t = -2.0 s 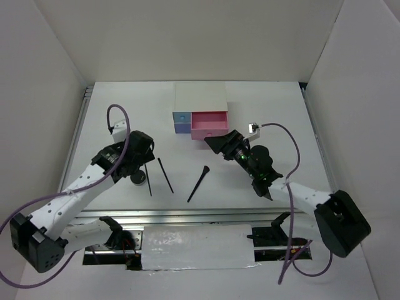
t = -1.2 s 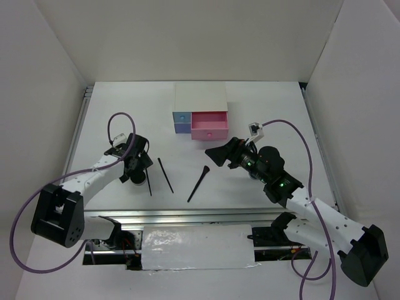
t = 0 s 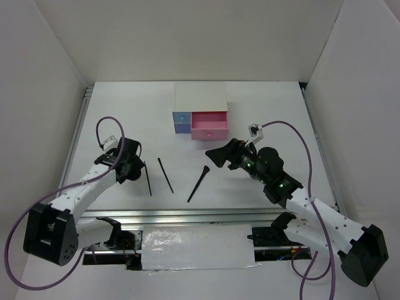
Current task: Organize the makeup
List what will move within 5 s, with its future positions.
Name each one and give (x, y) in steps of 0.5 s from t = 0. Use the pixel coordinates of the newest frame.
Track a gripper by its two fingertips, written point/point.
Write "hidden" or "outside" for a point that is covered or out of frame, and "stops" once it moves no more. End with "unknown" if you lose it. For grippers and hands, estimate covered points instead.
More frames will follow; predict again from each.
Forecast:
black round makeup jar: (134, 174) (161, 124) (202, 114) (203, 117) (203, 122) (203, 126) stops
round jar with navy lid: (255, 173) (255, 173) (255, 173) (255, 173) (255, 173) (255, 173) (255, 173) (255, 173) (253, 170) (245, 142) hidden
robot's left gripper: (125, 176)/(138, 165) (154, 119)/(170, 113) (195, 109)/(211, 110) (196, 111)/(213, 113) (193, 115)/(213, 118) (190, 113)/(212, 115) (141, 134)/(166, 130) (131, 157)/(155, 154) (128, 158)/(152, 156) (121, 162)/(146, 160) (122, 162)/(147, 161)
robot's right gripper: (207, 151)/(219, 151) (225, 139)/(241, 144) (236, 142)/(254, 148) (237, 145)/(255, 150) (236, 146)/(254, 151) (237, 147)/(256, 154) (248, 163)/(266, 174) (248, 166)/(266, 177) (249, 168)/(262, 175) (235, 133)/(250, 138) (204, 108)/(221, 108)

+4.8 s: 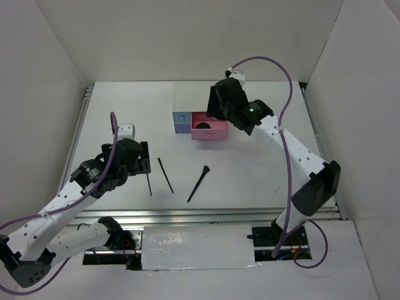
round jar with navy lid: hidden (211, 117) (212, 120) (217, 122) (217, 122) (217, 122) hidden hidden hidden hidden hidden
pink drawer: (209, 126) (209, 126) (209, 126) (209, 126) (209, 126) (209, 126) (209, 121) (209, 117) (210, 115) stops
robot's right gripper: (211, 109)/(228, 111) (204, 115)/(220, 114) (204, 119)/(220, 118) (203, 117)/(222, 116) (221, 140)/(221, 140) (217, 134)/(217, 134) (213, 123)/(213, 123) (209, 116)/(209, 116) (209, 114)/(209, 114) (204, 124)/(209, 127) (199, 130)/(204, 137)

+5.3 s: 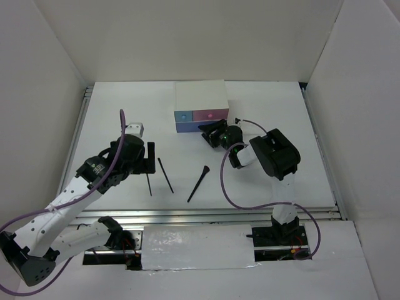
wide blue drawer: (201, 126) (201, 126) (201, 126) (201, 126) (201, 126) (200, 126) (199, 130) (199, 134) stops
robot's left gripper: (129, 162)/(153, 162) (130, 161)/(154, 162) (131, 161)/(155, 162) (132, 160)/(156, 162) (134, 161)/(157, 163) (134, 161)/(157, 163) (134, 161)/(157, 163) (134, 161)/(157, 163) (134, 161)/(157, 163) (134, 161)/(157, 163) (155, 165)/(177, 167)
robot's right gripper: (201, 125)/(204, 133) (201, 123)/(203, 129) (200, 124)/(202, 129) (201, 125)/(202, 130) (202, 124)/(202, 128) (201, 125)/(202, 128) (199, 132)/(200, 135) (199, 140)/(200, 143) (200, 145)/(201, 149) (198, 136)/(202, 147) (223, 129)/(228, 138)

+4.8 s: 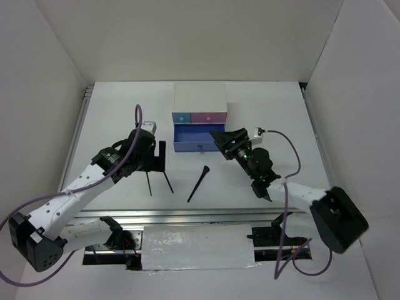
large black powder brush: (199, 183) (199, 183) (198, 183) (205, 172) hidden hidden (202, 134) (203, 137) stops
robot's left gripper: (142, 162)/(164, 164) (185, 172)/(204, 179) (194, 179)/(201, 182) (201, 184)/(203, 184) (213, 142)/(214, 144) (204, 118)/(205, 120) (200, 117)/(207, 130) (188, 106)/(206, 120) (138, 153)/(158, 147) (133, 174)/(147, 167) (139, 175)/(150, 170)
robot's right gripper: (212, 131)/(216, 140) (235, 136)/(243, 144) (236, 142)/(245, 149) (238, 142)/(248, 148) (249, 140)/(259, 145) (251, 141)/(262, 146) (252, 141)/(263, 146) (252, 141)/(264, 146) (230, 144)/(245, 147) (222, 148)/(238, 150) (223, 148)/(238, 150)

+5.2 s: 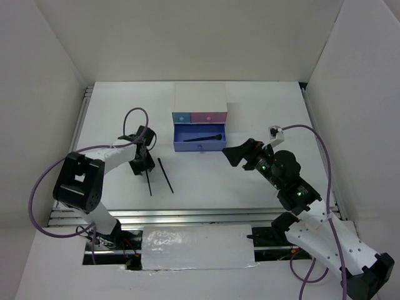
thin black liner brush: (148, 179) (148, 178) (146, 179) (151, 165) (173, 139) (192, 118) (194, 115) (195, 119) (192, 124) (188, 129) (188, 130)
robot's left gripper: (141, 174)/(150, 170) (143, 173)/(146, 172) (144, 172)/(144, 172) (144, 166)/(144, 166) (176, 131)/(176, 131) (189, 115)/(189, 114) (191, 112)/(191, 112) (193, 118)/(193, 117) (193, 127)/(198, 118) (188, 129)/(197, 112) (157, 156)/(172, 142)
robot's right gripper: (224, 148)/(238, 149) (226, 147)/(240, 148) (227, 147)/(241, 148) (228, 146)/(242, 147) (236, 143)/(251, 146) (243, 142)/(258, 145) (242, 143)/(257, 146) stops

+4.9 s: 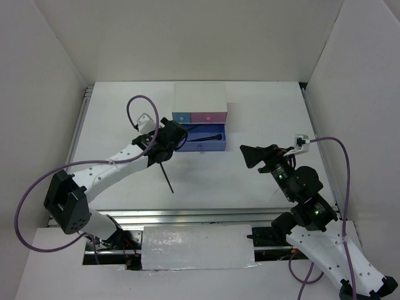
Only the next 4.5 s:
slim black eyeshadow brush: (166, 175) (166, 175) (167, 175) (169, 168) (172, 149) (189, 131) (197, 121) (199, 123) (194, 137) (194, 139)
robot's left gripper: (164, 149)/(178, 133) (158, 167)/(171, 159) (159, 171)/(168, 166) (162, 168)/(163, 167) (166, 143)/(167, 142) (186, 120)/(186, 119) (190, 117)/(191, 116) (192, 120)/(193, 118) (191, 127)/(195, 118) (172, 112)/(184, 95)
robot's right gripper: (241, 144)/(256, 146) (237, 145)/(252, 146) (237, 145)/(251, 147) (237, 145)/(251, 147) (237, 144)/(252, 146) (240, 143)/(254, 145) (242, 144)/(256, 145) (242, 144)/(256, 145) (242, 144)/(256, 145) (232, 148)/(235, 150)

